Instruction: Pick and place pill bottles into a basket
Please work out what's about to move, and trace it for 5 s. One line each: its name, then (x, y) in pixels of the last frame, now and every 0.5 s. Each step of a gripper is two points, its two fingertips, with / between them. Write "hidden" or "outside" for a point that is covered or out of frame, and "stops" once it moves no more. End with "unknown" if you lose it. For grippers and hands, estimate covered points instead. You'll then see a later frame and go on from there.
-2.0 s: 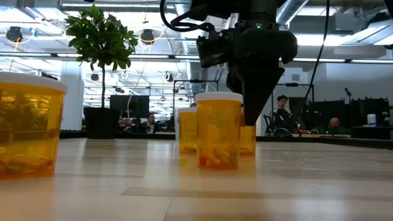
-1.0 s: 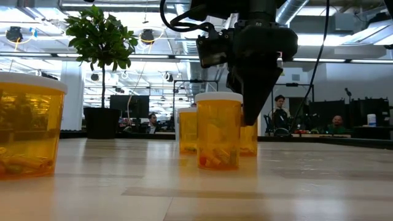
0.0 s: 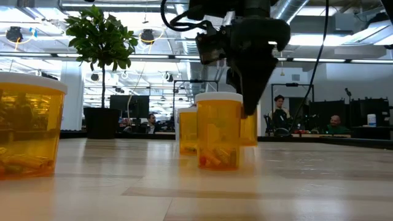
amber pill bottle with white cap: (244, 122) (231, 97) (226, 92) (226, 95) (231, 108) (236, 122) (237, 130) stops
robot's right gripper: (247, 115)/(244, 118) (235, 88)/(232, 93) (227, 81)/(226, 86) (228, 89)/(227, 93) (233, 104)/(232, 107) (237, 117)/(236, 120) (239, 118)/(239, 120) (237, 111)/(237, 114) (236, 83)/(236, 89) (240, 50)/(240, 59) (262, 39)/(260, 48)

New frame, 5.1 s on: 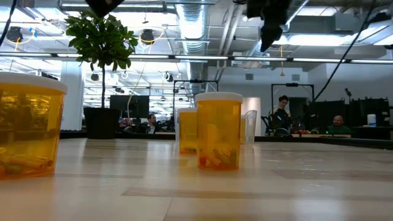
robot's left gripper: outside (75, 24)/outside (61, 50)/(15, 24) (71, 45)/(6, 18) (68, 67)/outside (77, 65)/(12, 51) (68, 61)/outside (81, 61)/(7, 35) (78, 80)/outside (71, 91)/outside (68, 114)/outside
robot's right gripper: (263, 42)/(262, 51) (276, 44)/(277, 54) (277, 31)/(277, 43) (277, 32)/(278, 43) (282, 34)/(281, 45) (284, 35)/(284, 46) (285, 35)/(285, 47) stops

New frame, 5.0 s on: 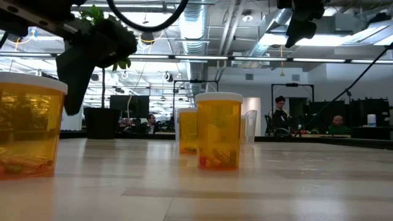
amber pill bottle with white cap: (22, 125) (28, 126) (40, 122) (69, 95) (105, 65) (146, 57) (177, 56) (187, 82) (190, 105) (194, 106) hidden
robot's left gripper: (69, 113)/outside (66, 117)/outside (68, 113)/(1, 109) (86, 97)/(30, 89) (118, 61)/(88, 54) (152, 53)/(136, 52) (175, 53)/(167, 52) (187, 84)/(181, 83) (190, 106)/(182, 105) (196, 104)/(187, 103) (193, 105)/(184, 104)
robot's right gripper: (288, 36)/(287, 48) (287, 36)/(286, 47) (287, 36)/(286, 47) (288, 36)/(287, 48) (289, 36)/(287, 48) (288, 37)/(286, 48) (277, 39)/(279, 49) (272, 46)/(278, 54) (267, 61)/(272, 68) (264, 64)/(269, 71) (264, 64)/(269, 71)

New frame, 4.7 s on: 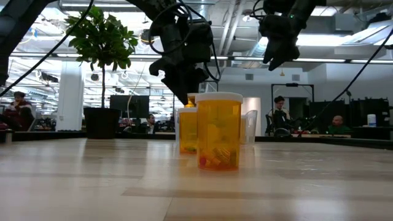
robot's left gripper: (195, 105)/(186, 104) (193, 105)/(184, 104) (194, 106)/(182, 104) (182, 102)/(170, 98) (182, 38)/(173, 22) (183, 21)/outside (153, 13)/outside (118, 5)/outside outside stops
robot's right gripper: (264, 64)/(269, 71) (264, 64)/(269, 71) (264, 64)/(269, 71) (265, 64)/(270, 71) (264, 56)/(269, 64) (267, 43)/(268, 55) (263, 18)/(266, 35) outside/(263, 5) outside outside outside/(253, 25)

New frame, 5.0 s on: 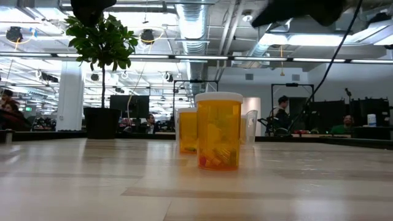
amber pill bottle with white cap: (219, 131) (219, 131) (219, 131) (219, 131) (219, 131) (219, 131) (217, 131) (214, 131) (214, 130) (215, 129) (233, 110)
robot's right gripper: outside/(253, 25) (279, 21)/(280, 50) (251, 30)/(246, 58) (229, 50)/(224, 71) (235, 92)/(220, 100) (235, 96)/(216, 102) (231, 105)/(208, 109) (227, 114)/(204, 117) (220, 112)/(202, 116) (219, 111)/(202, 115) (238, 97)/(219, 108)

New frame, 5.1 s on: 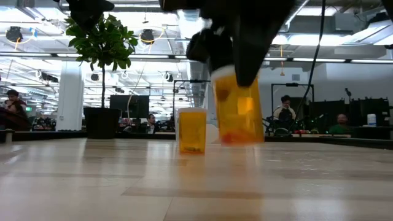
amber pill bottle with white cap: (237, 105) (230, 51) (216, 56) (212, 73) (208, 90) (201, 110) (198, 112) hidden hidden hidden hidden
robot's left gripper: (113, 5)/outside (113, 5)/outside (113, 6)/outside (116, 10)/outside (117, 10)/outside (117, 10)/outside (116, 10)/outside (116, 11)/outside (112, 11)/outside outside outside
robot's right gripper: (243, 88)/(223, 101) (235, 35)/(220, 52) (218, 46)/(211, 55) (212, 69)/(209, 73) (208, 81)/(207, 84) (200, 105)/(199, 107) (194, 107)/(193, 110) (195, 107)/(194, 110) (212, 79)/(213, 85) outside outside

